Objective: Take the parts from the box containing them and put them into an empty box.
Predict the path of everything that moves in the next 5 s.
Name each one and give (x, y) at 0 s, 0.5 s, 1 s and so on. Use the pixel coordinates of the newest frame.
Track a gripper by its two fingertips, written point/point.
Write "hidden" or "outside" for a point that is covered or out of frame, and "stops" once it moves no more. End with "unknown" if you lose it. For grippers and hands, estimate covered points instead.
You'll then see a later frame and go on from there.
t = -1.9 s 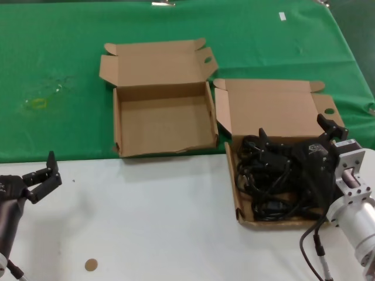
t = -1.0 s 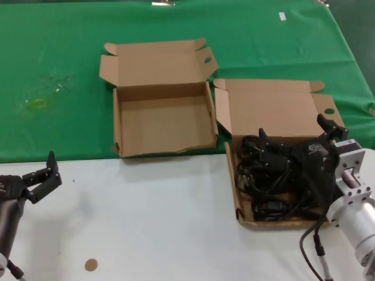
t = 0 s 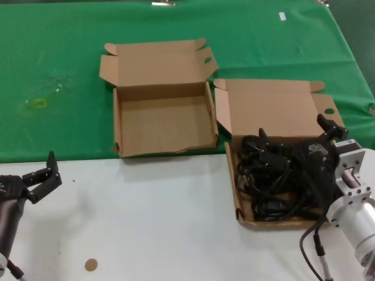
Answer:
robot's left gripper: outside/(53, 153) outside/(53, 153) outside/(53, 153) outside/(53, 153) outside/(51, 151) outside/(45, 148) (13, 147)/(32, 145) (19, 146)/(26, 145) stops
robot's right gripper: (264, 132)/(320, 119) (264, 132)/(320, 119) (264, 132)/(320, 119) (264, 132)/(320, 119) (264, 132)/(320, 119) (263, 135)/(319, 119) (260, 145)/(311, 116) (262, 170)/(298, 123) (289, 190)/(305, 134) (291, 191)/(296, 139) (286, 190)/(287, 150)

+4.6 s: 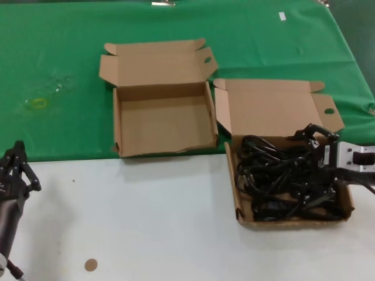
black bundled power cable: (280, 178) (280, 177) (279, 177) (281, 169) (261, 117) (202, 92) (166, 90) (167, 105) (167, 111) stops
robot's right gripper: (289, 190)/(293, 140) (285, 190)/(286, 152) (286, 181)/(286, 166) (287, 172)/(287, 165) (266, 123)/(266, 118) (203, 96)/(203, 90) (166, 94)/(166, 89) (166, 97)/(167, 91) (163, 97)/(164, 81) (157, 107)/(163, 74) (152, 118)/(171, 74)

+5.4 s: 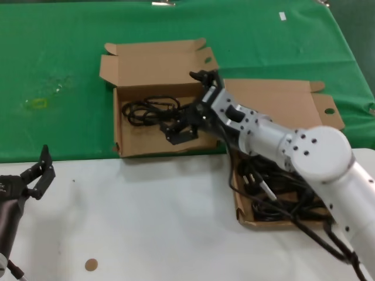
robot's left gripper: (2, 150)/(41, 147) outside/(49, 150) outside/(53, 152) stops
robot's right gripper: (160, 121)/(192, 76) (185, 121)/(229, 86) (226, 125)/(277, 102) (262, 132)/(317, 118) stops

